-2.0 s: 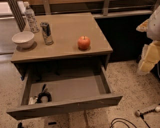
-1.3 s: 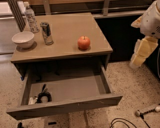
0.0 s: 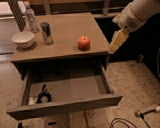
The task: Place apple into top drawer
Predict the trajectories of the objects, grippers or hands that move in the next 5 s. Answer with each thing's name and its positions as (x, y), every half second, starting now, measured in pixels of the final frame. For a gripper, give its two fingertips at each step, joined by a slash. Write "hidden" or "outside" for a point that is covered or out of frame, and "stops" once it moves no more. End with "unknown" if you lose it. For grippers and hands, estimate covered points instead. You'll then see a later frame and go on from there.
red apple: (84, 43) (84, 43) (84, 43) (84, 43) (84, 43) (84, 43) (84, 43) (84, 41) (84, 41) (85, 42) (86, 47)
robot gripper: (110, 52)/(113, 21) (107, 52)/(111, 23) (98, 49)/(104, 23) (92, 47)/(97, 24) (87, 48)/(92, 26) (83, 50)/(88, 28) (81, 49)/(86, 32) (80, 46)/(82, 36) (80, 47)/(82, 36) (82, 48)/(84, 36) (84, 53)/(84, 39)

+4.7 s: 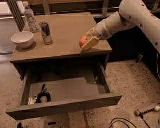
red apple: (86, 43) (86, 48) (85, 53) (82, 61) (82, 72) (82, 77) (82, 79) (81, 80) (80, 80) stops
robot gripper: (83, 49)/(84, 36) (84, 54)/(84, 40) (83, 60)/(82, 45) (81, 68)/(79, 54) (81, 79)/(78, 64) (81, 85)/(78, 70) (81, 86)/(78, 72) (80, 86)/(77, 73) (79, 86)/(77, 73) stops

